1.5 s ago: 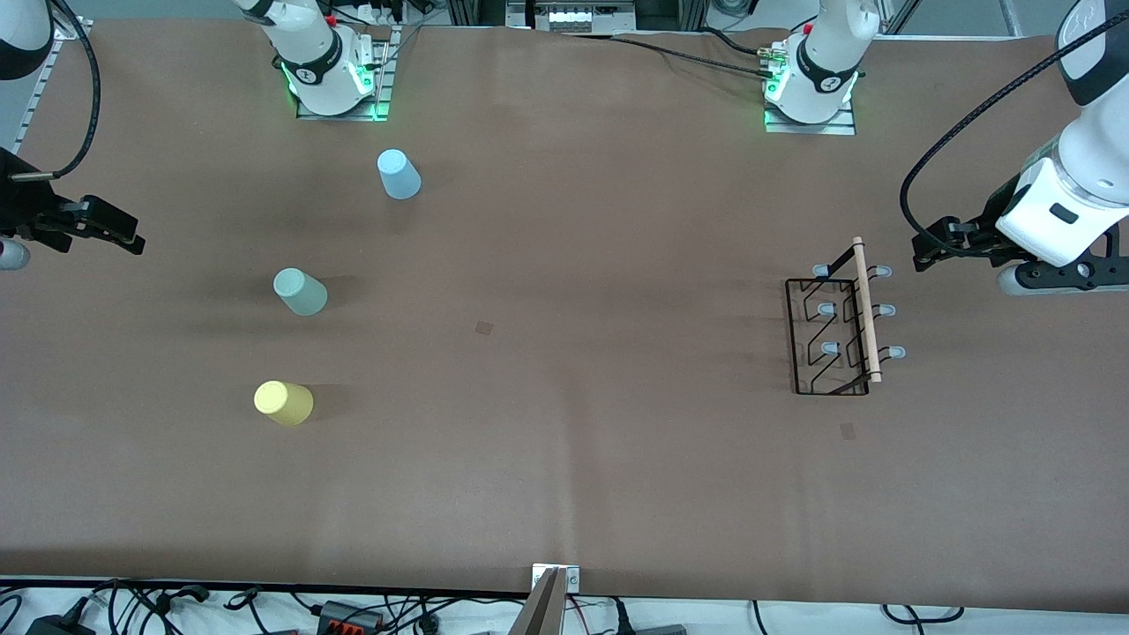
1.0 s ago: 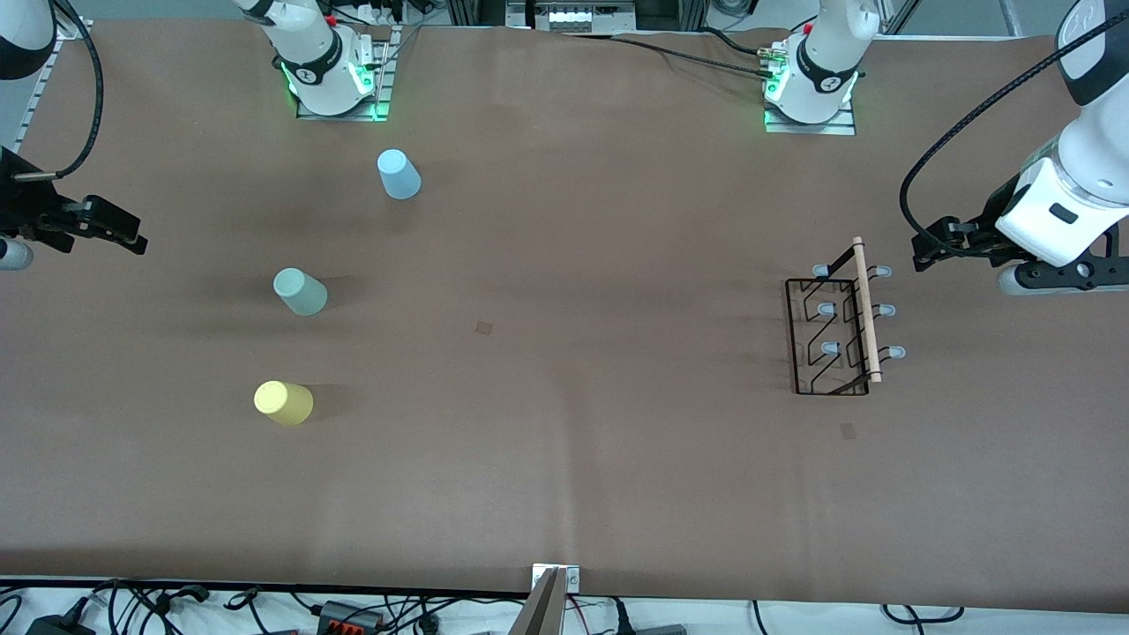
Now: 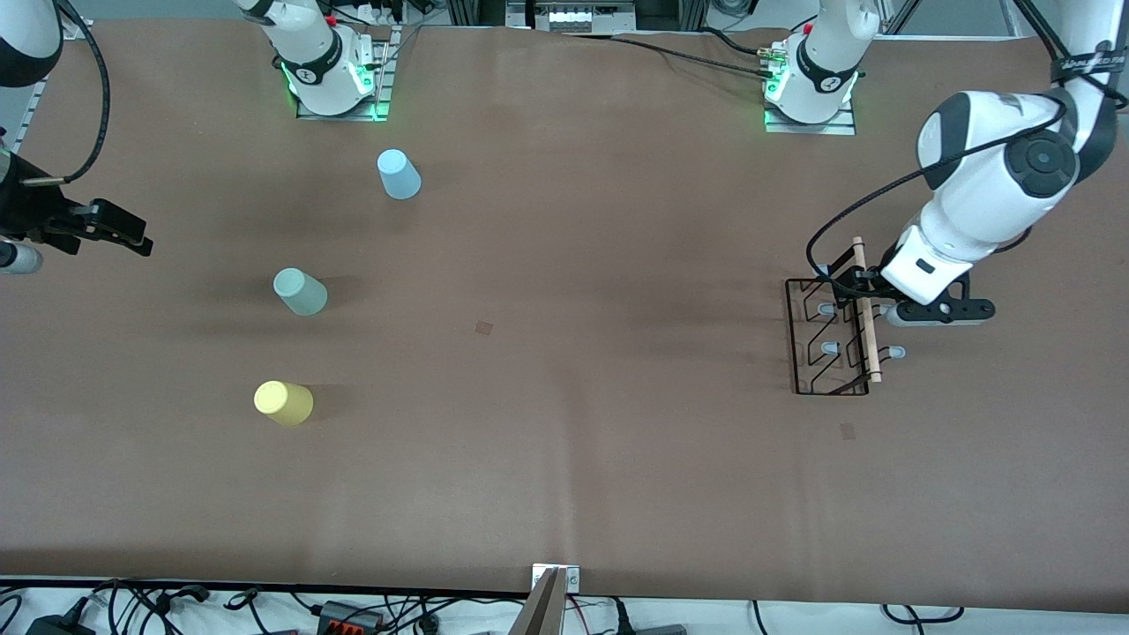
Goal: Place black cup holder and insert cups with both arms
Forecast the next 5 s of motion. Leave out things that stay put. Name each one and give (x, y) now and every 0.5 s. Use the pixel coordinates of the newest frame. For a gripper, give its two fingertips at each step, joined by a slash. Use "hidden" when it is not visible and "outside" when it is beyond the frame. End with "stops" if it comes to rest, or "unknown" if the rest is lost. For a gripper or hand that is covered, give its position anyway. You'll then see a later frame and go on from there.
black wire cup holder with wooden handle: (840, 328) (837, 327) (834, 327) (825, 325) (786, 312) (714, 301) (662, 294) (629, 293) (612, 297) stops
robot's left gripper: (840, 304)/(894, 302) (832, 301)/(880, 301) (843, 305)/(861, 305) (849, 306)/(858, 306) (816, 291)/(826, 292) (720, 279)/(729, 280) (662, 274)/(671, 275) (622, 275)/(631, 275) (608, 280)/(617, 280) (605, 293)/(629, 291) (684, 297)/(716, 294)
robot's right gripper: (79, 248)/(146, 250) (111, 265)/(173, 266) (143, 277)/(202, 278) (168, 285)/(225, 284) (209, 293)/(262, 291) (249, 287)/(298, 285) (259, 283)/(305, 283) (262, 284)/(308, 285) (265, 284)/(310, 285) (273, 283)/(307, 284) (264, 288)/(297, 288)

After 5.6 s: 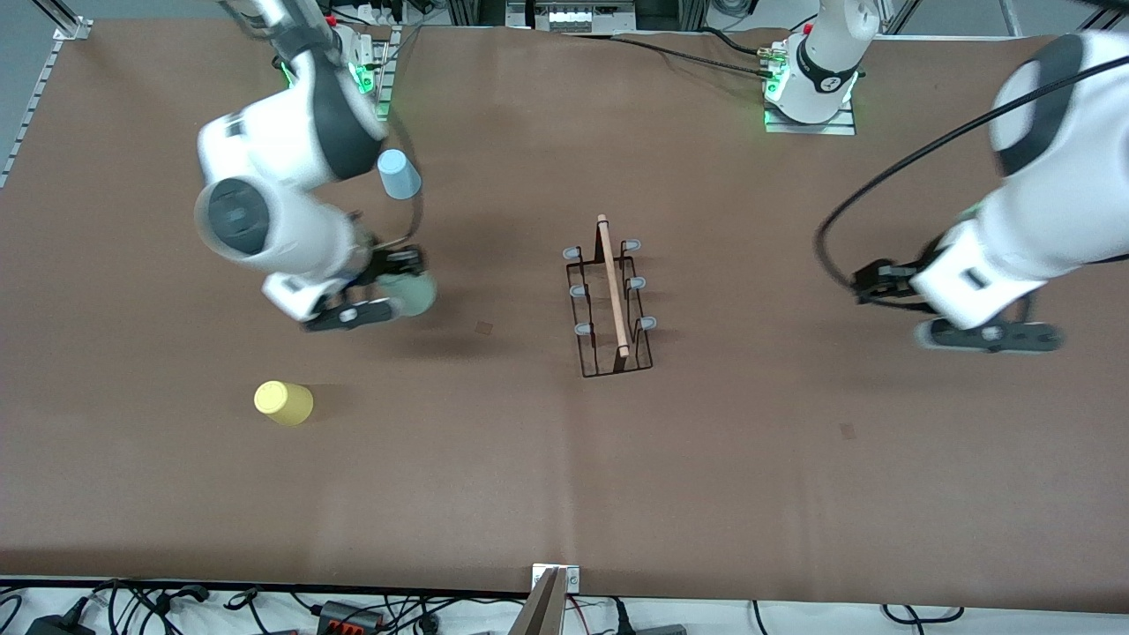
pale green cup: (407, 289) (483, 261) (550, 237) (561, 240) (568, 249) (570, 259) stops
robot's left gripper: (859, 298)/(923, 301) (899, 285)/(971, 287) (909, 280)/(978, 281) (908, 278)/(977, 279) (908, 279)/(977, 279) (906, 273)/(975, 270) stops
robot's right gripper: (375, 277)/(411, 272) (478, 237)/(515, 232) (526, 229)/(562, 225) (537, 229)/(572, 224) (544, 231)/(579, 226) (547, 239)/(581, 234) (548, 244)/(582, 240) (537, 254)/(589, 250) (412, 312)/(466, 324) (267, 375)/(318, 391) (242, 404)/(294, 408)

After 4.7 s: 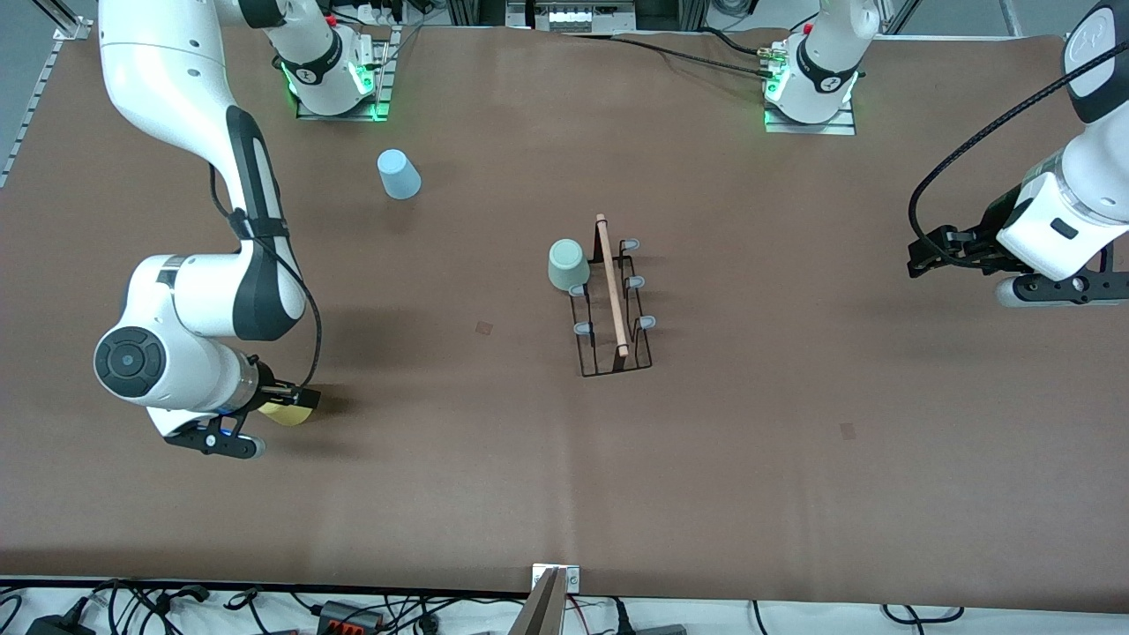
yellow cup: (284, 402) (284, 402) (284, 402) (284, 402) (284, 402) (286, 400) (327, 391) (417, 379) (508, 366) (556, 356) (569, 348)
robot's right gripper: (256, 387)/(308, 398) (230, 408)/(281, 409) (251, 404)/(298, 405) (253, 401)/(301, 402) (254, 401)/(301, 401) (259, 402)/(295, 401) (271, 390)/(304, 388) (347, 388)/(386, 382) (473, 363)/(513, 354) (568, 346)/(605, 333) (562, 347)/(598, 334)

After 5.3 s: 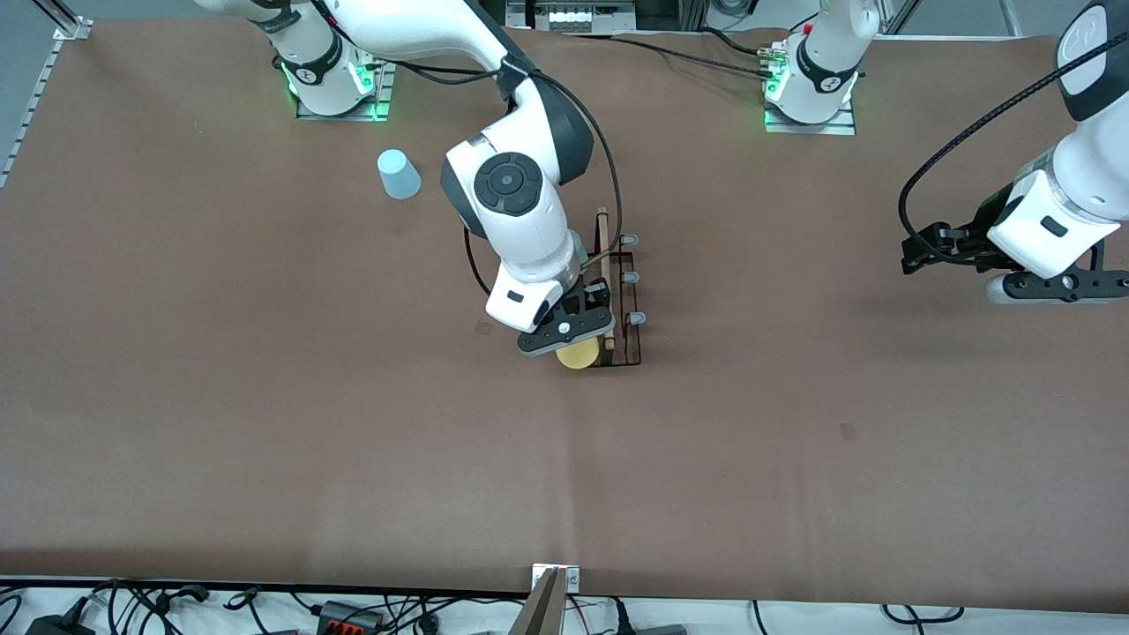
yellow cup: (577, 344) (576, 334) (573, 325) stops
robot's right gripper: (552, 337)/(588, 325) (549, 329)/(587, 316) (548, 319)/(585, 307) (549, 321)/(585, 309) (554, 318)/(588, 307) (552, 320)/(586, 309) (543, 321)/(594, 307) (427, 324)/(488, 317) (319, 342)/(383, 342) (233, 353)/(297, 361) (127, 337)/(190, 349)

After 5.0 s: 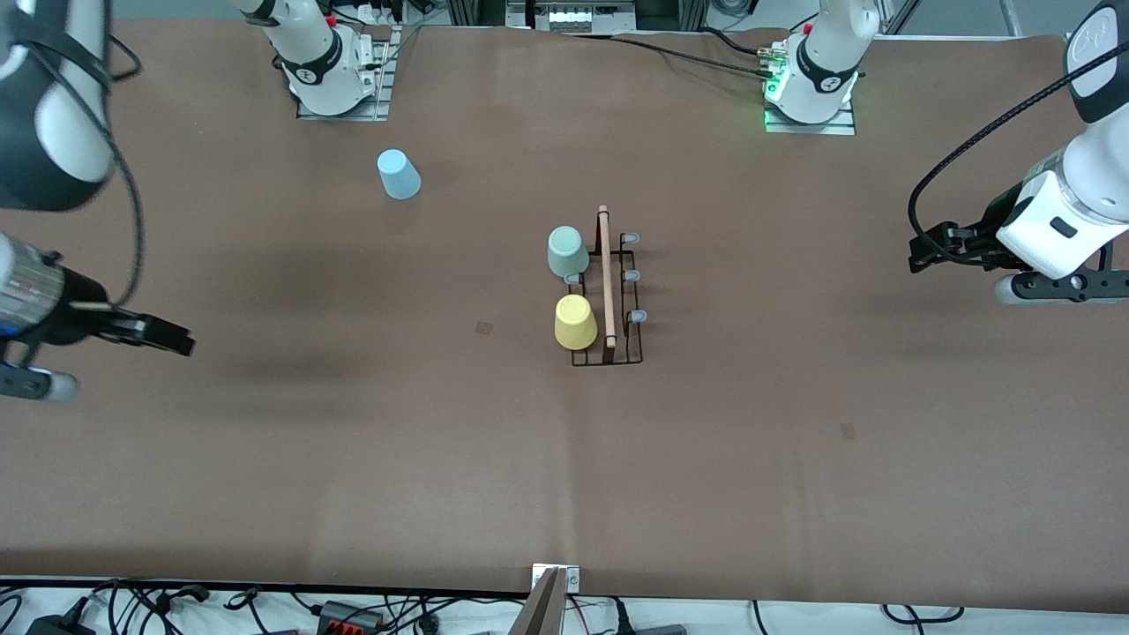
robot's right gripper: (125, 336)/(188, 348) (86, 302)/(148, 311) (74, 279)/(142, 281) (83, 234)/(149, 236) stops

